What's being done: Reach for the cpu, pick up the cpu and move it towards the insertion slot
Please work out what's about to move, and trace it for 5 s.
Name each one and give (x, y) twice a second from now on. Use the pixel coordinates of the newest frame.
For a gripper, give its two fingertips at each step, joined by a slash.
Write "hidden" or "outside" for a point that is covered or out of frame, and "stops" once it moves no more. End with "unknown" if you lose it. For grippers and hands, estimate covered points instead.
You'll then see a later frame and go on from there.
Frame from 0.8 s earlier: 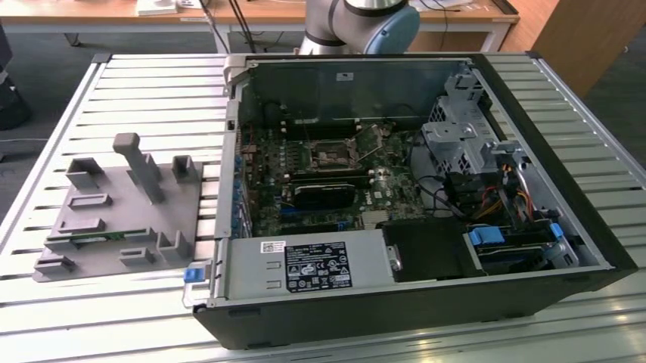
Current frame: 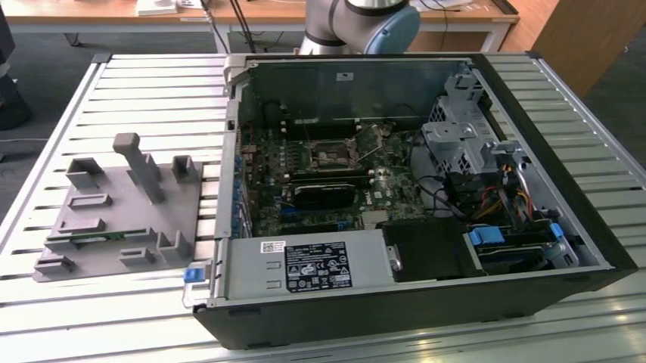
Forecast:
silver square CPU: hidden hidden hidden hidden (23, 92) (28, 88) (33, 83) (40, 80) (54, 79) (67, 79) (82, 79)
gripper: (12, 90)/outside (28, 89)/outside (42, 88)/outside (53, 87)/(7, 89) (57, 83)/(11, 85) (52, 74)/(5, 76) (61, 73)/(14, 75) (74, 73)/(27, 74) (87, 73)/(42, 74) (103, 72)/(57, 74) (111, 74)/(66, 75)

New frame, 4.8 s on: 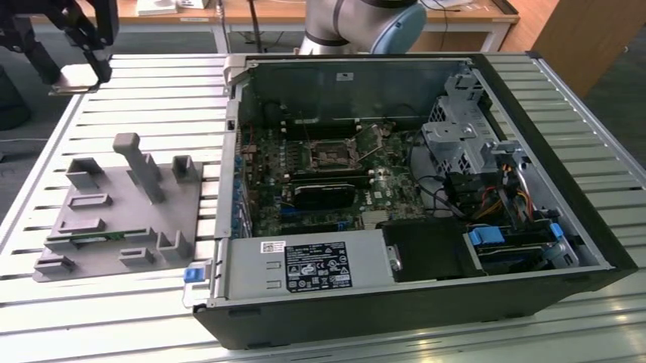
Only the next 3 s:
silver square CPU: (76, 79) (90, 79) (104, 79) (118, 78) (131, 77) (144, 76) (157, 75)
gripper: (108, 73)/(62, 74) (120, 75)/(75, 76) (136, 75)/(93, 76) (151, 74)/(109, 76) (164, 73)/(122, 75) (174, 72)/(133, 73) (186, 70)/(145, 71)

